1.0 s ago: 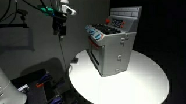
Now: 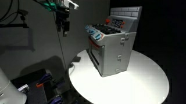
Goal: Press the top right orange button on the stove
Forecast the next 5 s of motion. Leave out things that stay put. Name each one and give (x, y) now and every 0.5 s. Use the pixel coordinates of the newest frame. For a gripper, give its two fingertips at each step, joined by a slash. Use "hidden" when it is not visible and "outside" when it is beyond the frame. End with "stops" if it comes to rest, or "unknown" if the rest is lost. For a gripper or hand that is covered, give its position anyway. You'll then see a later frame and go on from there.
gripper: (64, 37)/(59, 32) (74, 28)/(69, 25) (89, 23)/(83, 22) (99, 21)/(94, 21) (99, 22)/(94, 22) (106, 21)/(101, 21) (114, 21)/(110, 20) (123, 22)/(118, 21) (126, 23)/(121, 22) (127, 23)/(122, 22) (127, 24)/(122, 23)

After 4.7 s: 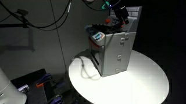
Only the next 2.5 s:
gripper: (127, 24)/(122, 22) (128, 24)/(123, 23) (128, 25)/(123, 24) (124, 23)/(119, 22) (112, 20)/(106, 20) (98, 15)/(93, 17)

